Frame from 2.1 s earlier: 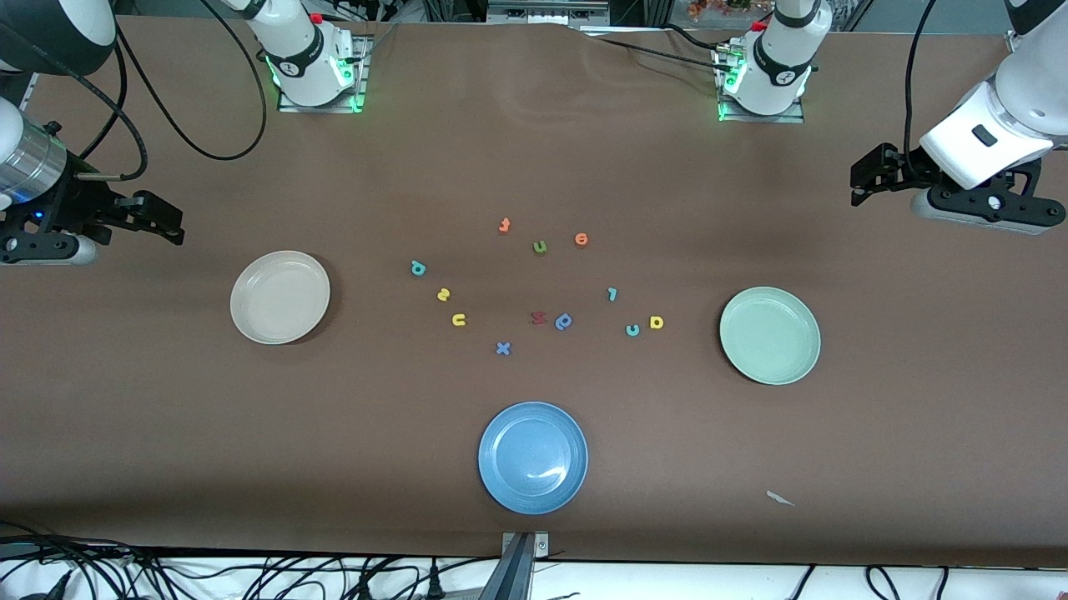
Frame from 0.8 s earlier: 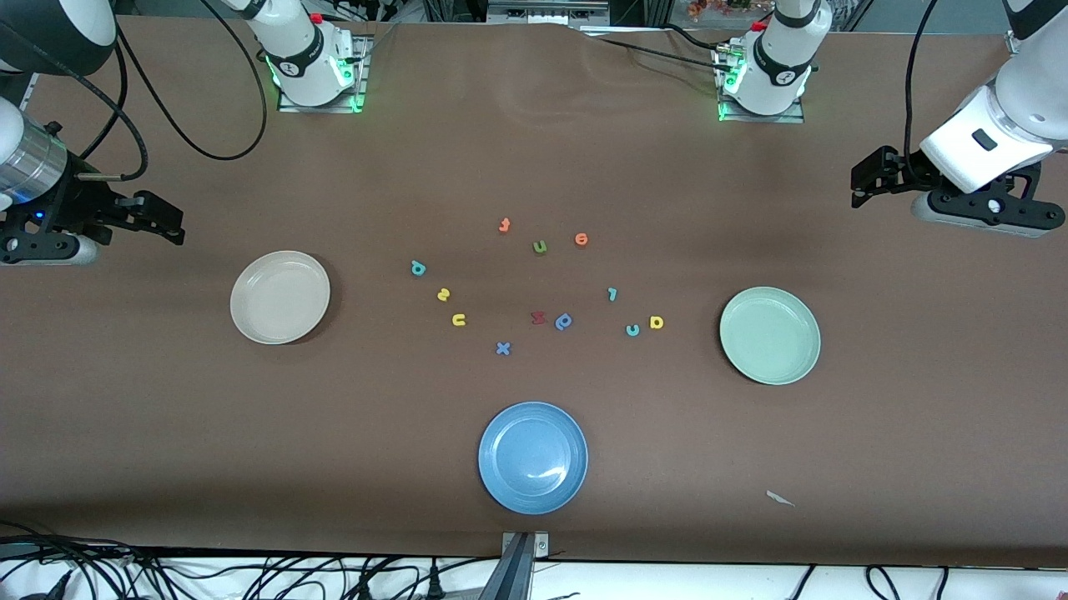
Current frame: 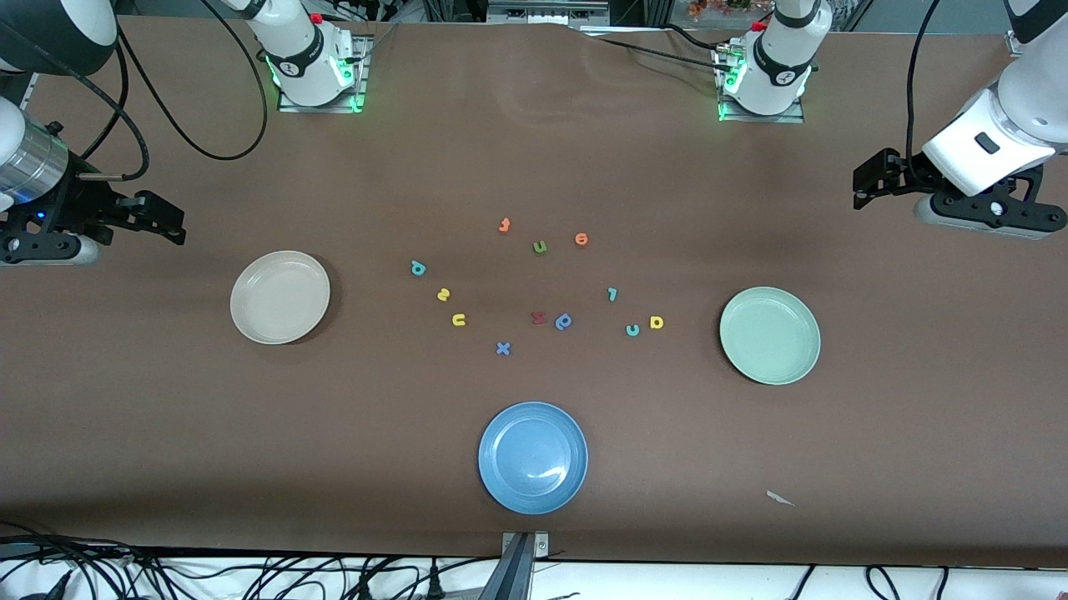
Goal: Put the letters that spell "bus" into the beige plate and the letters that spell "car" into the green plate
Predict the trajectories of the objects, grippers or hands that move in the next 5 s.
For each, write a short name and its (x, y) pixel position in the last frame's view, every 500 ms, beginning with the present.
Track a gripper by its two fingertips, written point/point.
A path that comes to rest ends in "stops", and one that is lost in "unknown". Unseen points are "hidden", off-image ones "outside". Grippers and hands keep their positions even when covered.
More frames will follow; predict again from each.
robot's left gripper: (858, 202)/(925, 213) (851, 207)/(917, 218) (813, 220)/(874, 233) (717, 281)/(767, 300) (656, 306)/(697, 325) (648, 312)/(678, 326) (644, 315)/(670, 328) (651, 320)/(663, 326) (680, 316)/(693, 322) (760, 323)/(775, 330) (739, 317)/(779, 335)
robot's right gripper: (114, 239)/(180, 239) (120, 239)/(185, 239) (180, 254)/(243, 250) (309, 258)/(363, 262) (361, 251)/(406, 261) (389, 267)/(429, 279) (395, 264)/(433, 275) (399, 266)/(433, 276) (403, 268)/(431, 276) stops

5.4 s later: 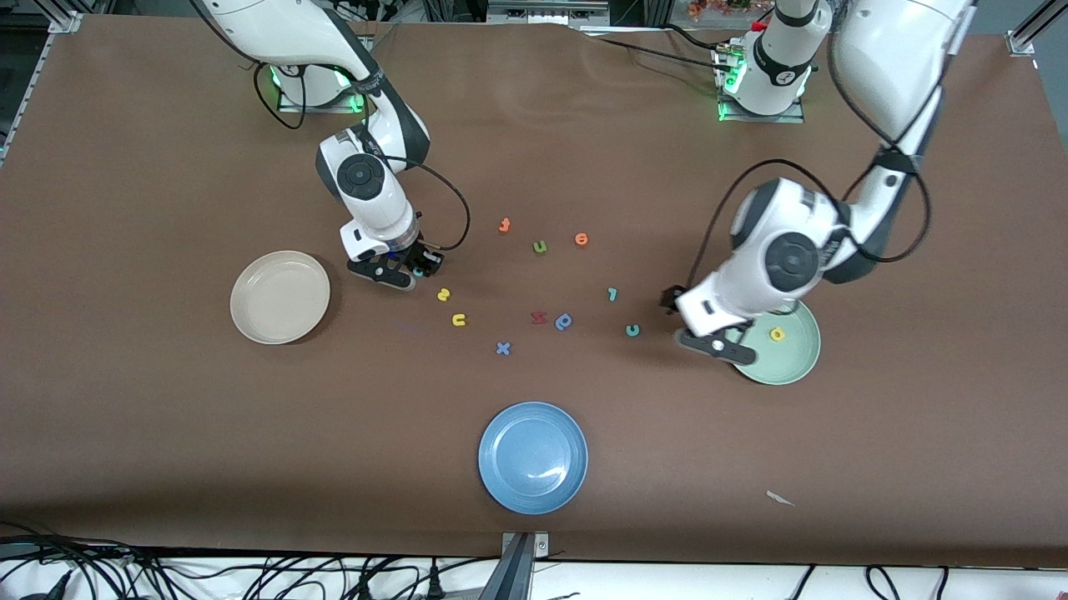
teal letter b: (417, 268) (417, 268) hidden hidden hidden (304, 308) stops
teal letter c: (632, 330) hidden hidden hidden hidden hidden hidden (744, 338) stops
robot's left gripper: (668, 309)/(713, 323) (624, 316)/(655, 327) (624, 324)/(650, 333) (619, 326)/(644, 333) (624, 327)/(636, 330) (699, 334)/(713, 336) (729, 334)/(750, 337) (672, 317)/(718, 323) (606, 288)/(643, 294) (593, 289)/(623, 294) (606, 292)/(614, 293)
robot's right gripper: (413, 269)/(427, 274) (413, 269)/(426, 273) (398, 269)/(412, 273) (322, 288)/(337, 289) (288, 299)/(303, 299) (281, 295)/(309, 295) (310, 288)/(352, 295) (383, 281)/(420, 301) (409, 288)/(443, 310) (422, 284)/(452, 303) (425, 285)/(452, 301)

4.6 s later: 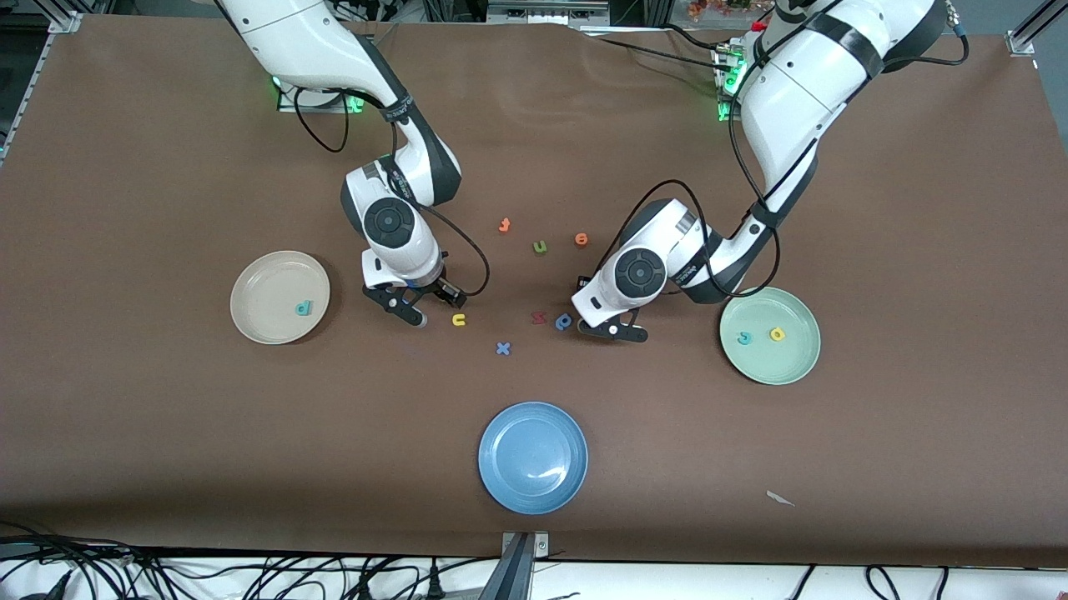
robot's left gripper: (594, 289)/(623, 294) (606, 292)/(614, 294) (654, 302)/(662, 302) (740, 320)/(750, 320) (762, 313)/(774, 313) (744, 313)/(790, 314) (775, 292)/(834, 292) (842, 262)/(911, 258) (836, 242)/(899, 244) (849, 225)/(913, 226) (855, 211)/(920, 211)
robot's right gripper: (422, 284)/(452, 303) (426, 285)/(451, 301) (430, 288)/(449, 300) (436, 291)/(447, 298) (434, 293)/(443, 297) (356, 293)/(366, 296) (290, 290)/(300, 290) (284, 289)/(316, 290) (348, 291)/(391, 301) (412, 306)/(453, 319) (431, 309)/(473, 318)

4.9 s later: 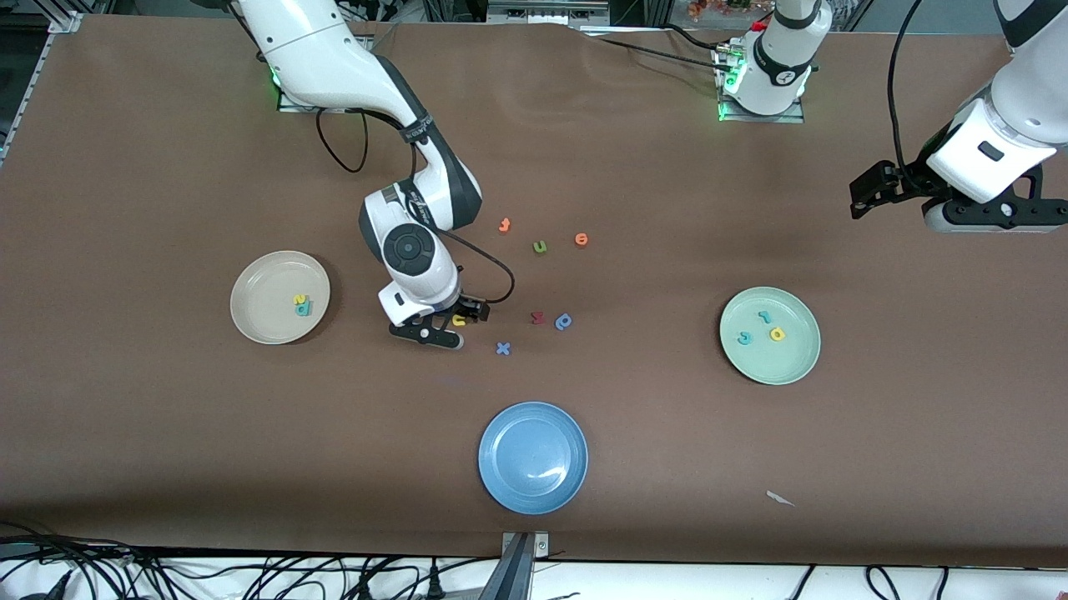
yellow letter u: (459, 318) (459, 318) (459, 318) (459, 318) hidden hidden (290, 305) stops
robot's right gripper: (432, 308)/(473, 318) (431, 310)/(469, 319) (436, 314)/(467, 320) (443, 318)/(464, 322) (448, 320)/(460, 322) (416, 325)/(429, 327) (321, 312)/(335, 312) (275, 303)/(290, 300) (266, 300)/(309, 296) (275, 286)/(324, 284) (204, 268)/(257, 267)

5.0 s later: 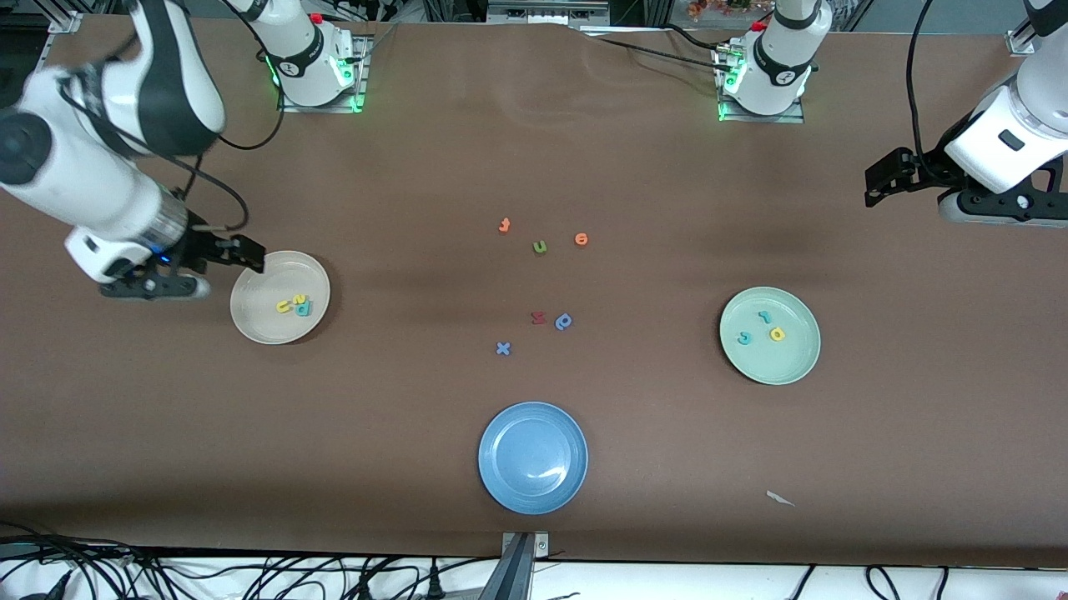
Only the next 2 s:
robot's right gripper: (206, 269)/(259, 268) (153, 222)/(214, 221) (115, 208)/(181, 205) stops

